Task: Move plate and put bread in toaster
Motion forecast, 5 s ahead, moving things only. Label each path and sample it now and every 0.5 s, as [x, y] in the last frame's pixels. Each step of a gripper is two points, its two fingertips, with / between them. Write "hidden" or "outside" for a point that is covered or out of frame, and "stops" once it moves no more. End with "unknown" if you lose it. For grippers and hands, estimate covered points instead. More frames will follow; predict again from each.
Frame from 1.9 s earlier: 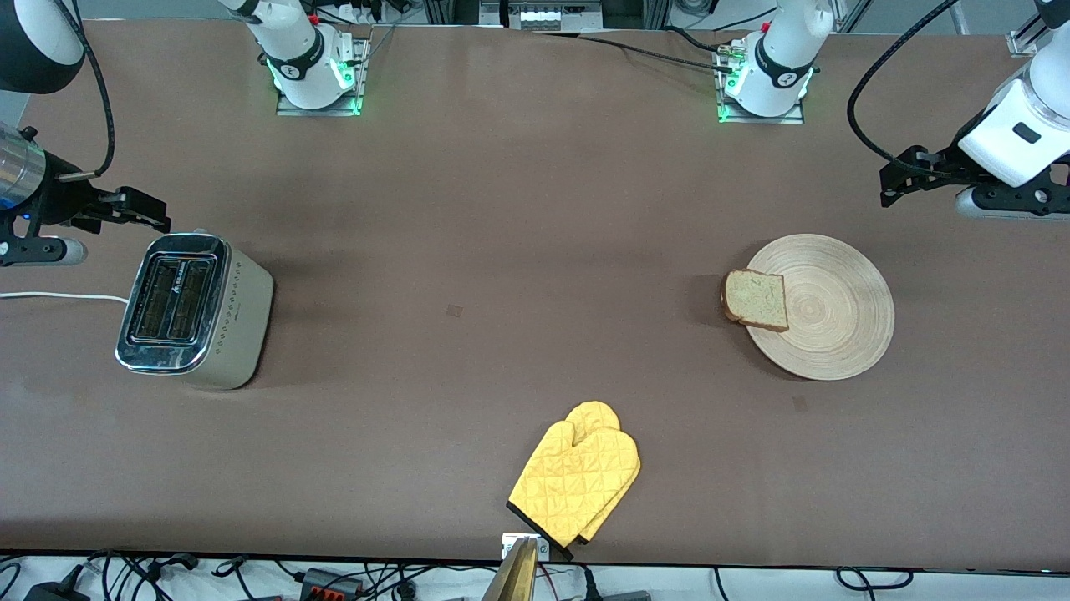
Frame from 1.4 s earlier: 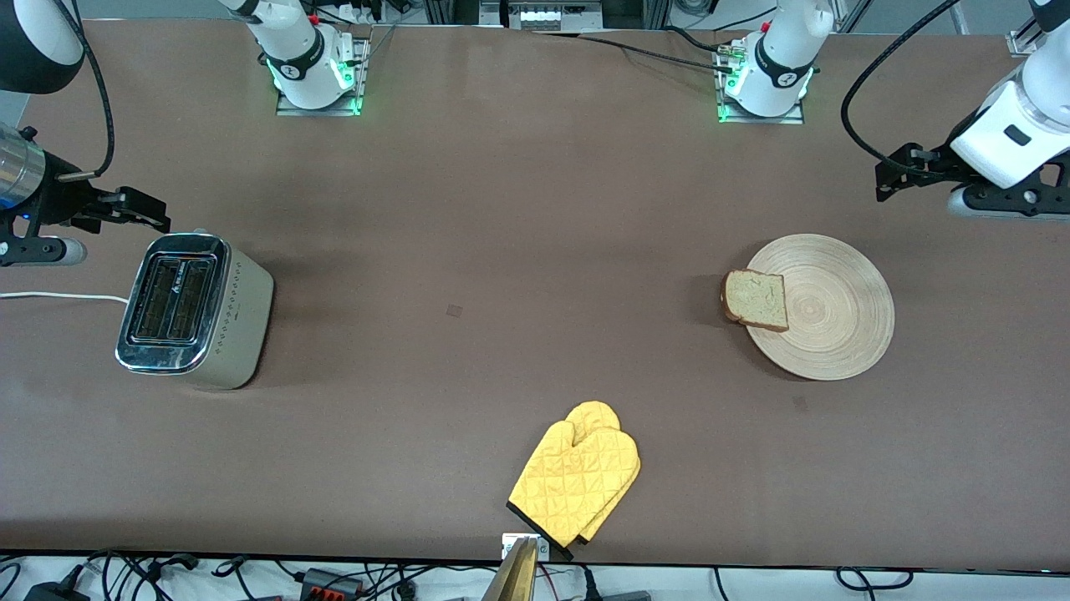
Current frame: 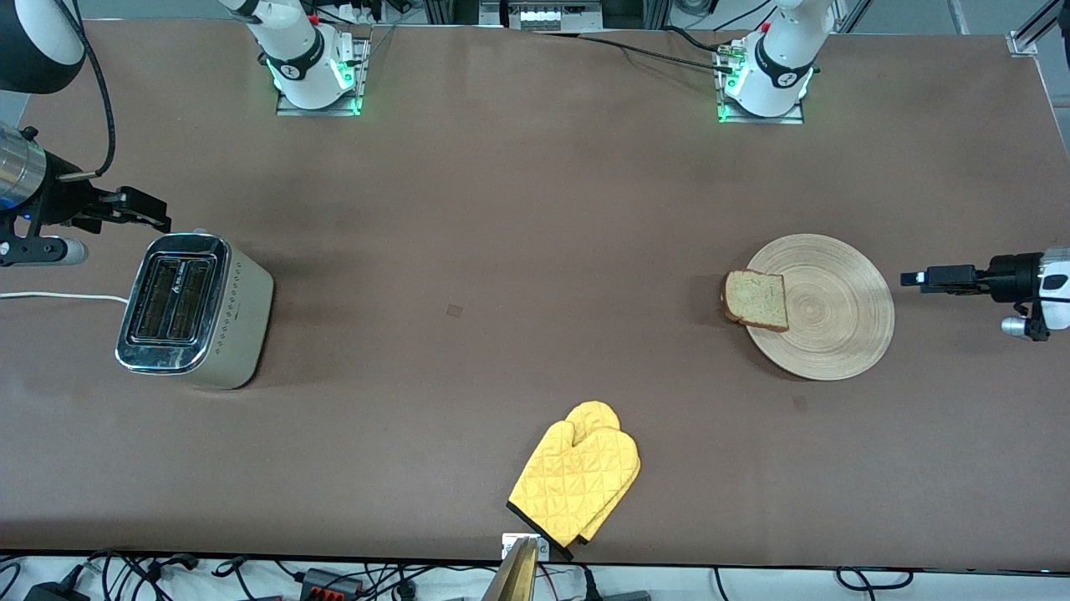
round wooden plate: [819, 307] [819, 307] [817, 308] [786, 309] [693, 310] [573, 305] [518, 298] stops
slice of bread: [756, 299] [756, 299] [753, 301] [721, 299] [629, 294] [511, 291] [457, 285] stops
robot's left gripper: [902, 280]/[921, 287] [892, 292]/[899, 299] [866, 296]/[868, 299] [853, 300]/[853, 301] [755, 312]/[755, 313] [628, 299]/[629, 300] [555, 284]/[557, 285] [571, 297]/[577, 299] [633, 307]/[644, 320] [730, 297]/[743, 320] [824, 267]/[852, 290]
robot's right gripper: [103, 227]/[166, 226] [103, 227]/[166, 226] [103, 227]/[166, 226] [102, 228]/[165, 226] [104, 228]/[167, 227] [106, 225]/[169, 224] [107, 223]/[170, 223] [111, 220]/[174, 218] [138, 219]/[196, 216] [214, 236]/[254, 239] [305, 256]/[339, 261]

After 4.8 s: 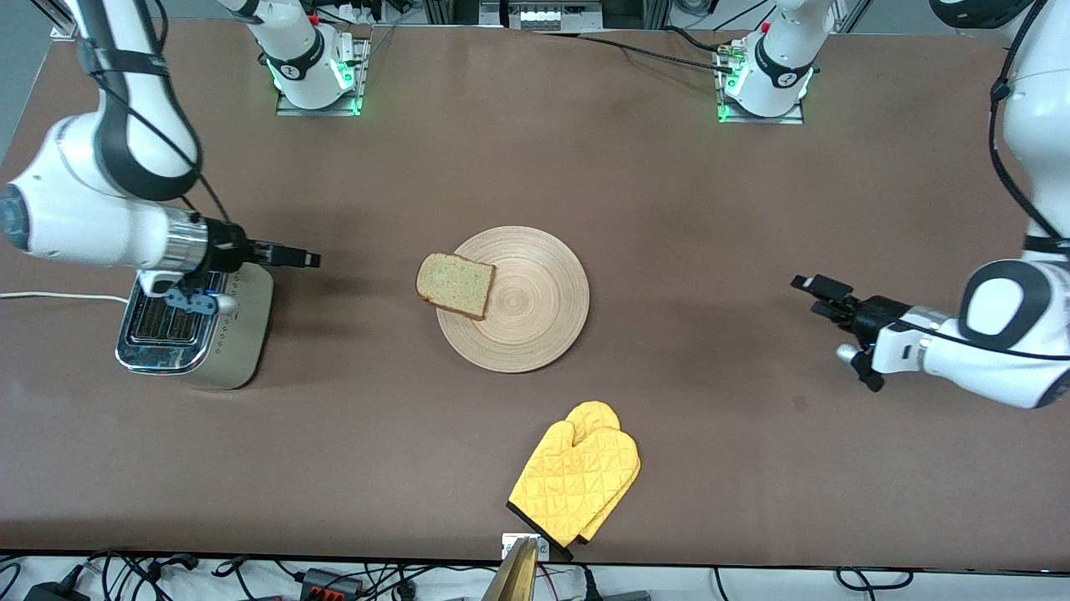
slice of bread: [456, 285] [456, 285] [456, 285] [456, 285] [456, 285] [456, 285] [458, 287] [461, 292] [459, 302] [433, 301] [358, 283]
robot's left gripper: [794, 280]/[812, 304] [842, 254]/[893, 279] [933, 220]/[1002, 237] [916, 219]/[987, 229] [906, 215]/[975, 221] stops
robot's right gripper: [283, 256]/[317, 260] [333, 259]/[367, 267] [359, 264]/[389, 275] [397, 264]/[420, 271] [410, 263]/[435, 269] [415, 265]/[437, 271] [425, 271]/[435, 274] [433, 279]/[435, 279] [435, 287]/[438, 288] [412, 295]/[415, 294] [335, 275]/[339, 274]

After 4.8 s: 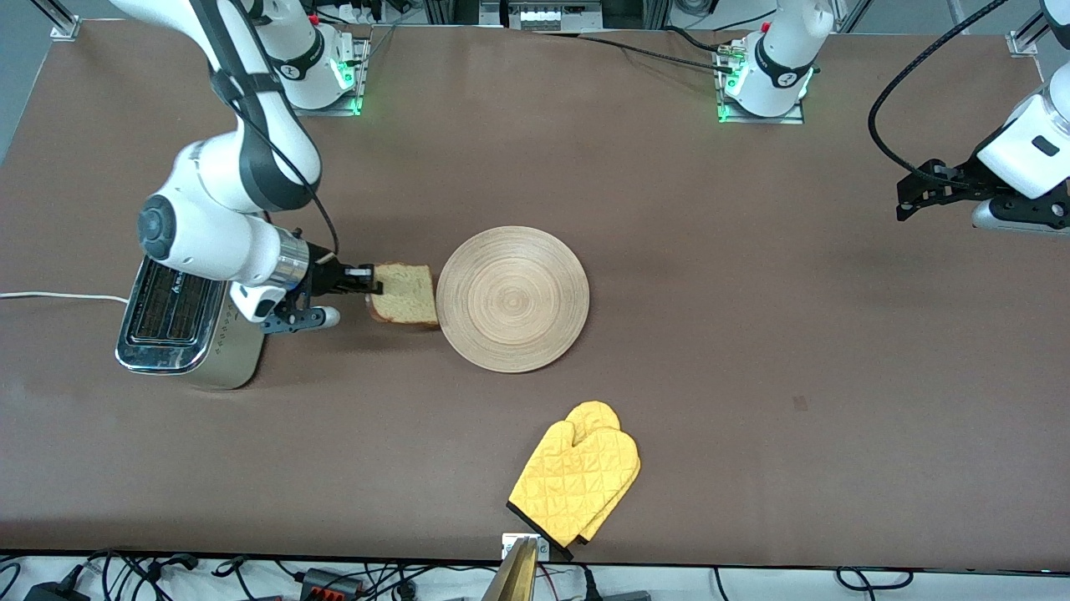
slice of bread: [403, 296] [300, 267] [197, 237] [168, 256] [157, 286] [150, 295] [159, 307] [165, 303] [172, 300] stops
robot's right gripper: [377, 290]/[380, 289] [263, 250]/[267, 250] [164, 226]/[170, 226] [119, 263]/[125, 263] [122, 281]/[128, 281] [118, 293]/[125, 292] [128, 304]/[134, 304] [122, 306]/[149, 304] [118, 287]/[182, 282] [129, 251]/[190, 244] [134, 250]/[195, 243]

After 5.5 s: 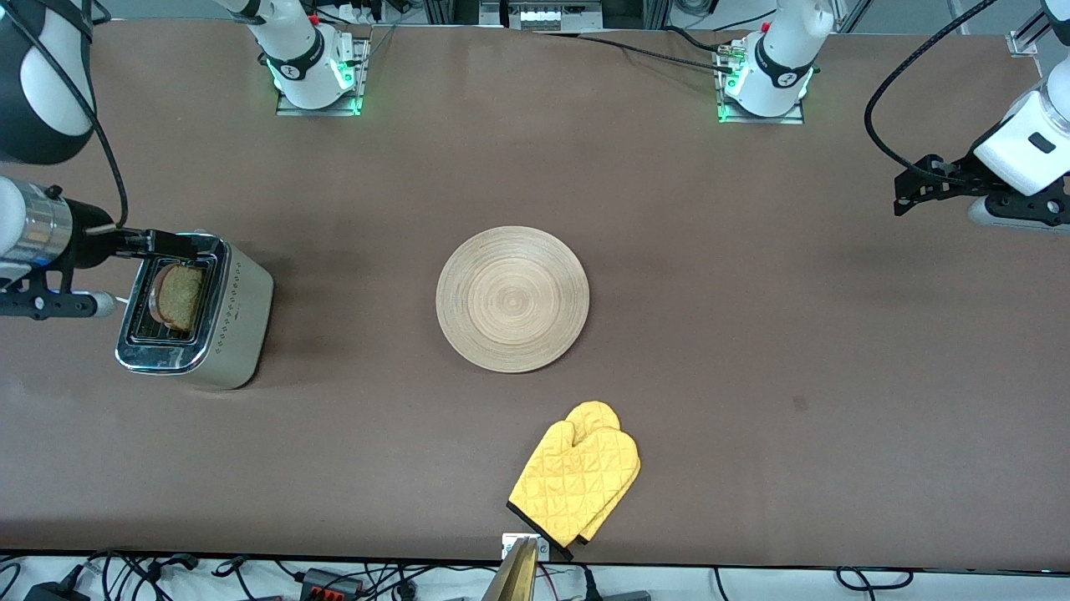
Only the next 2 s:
robot's right gripper: [133, 251]/[192, 252] [131, 229]/[191, 228] [107, 222]/[172, 223] stops

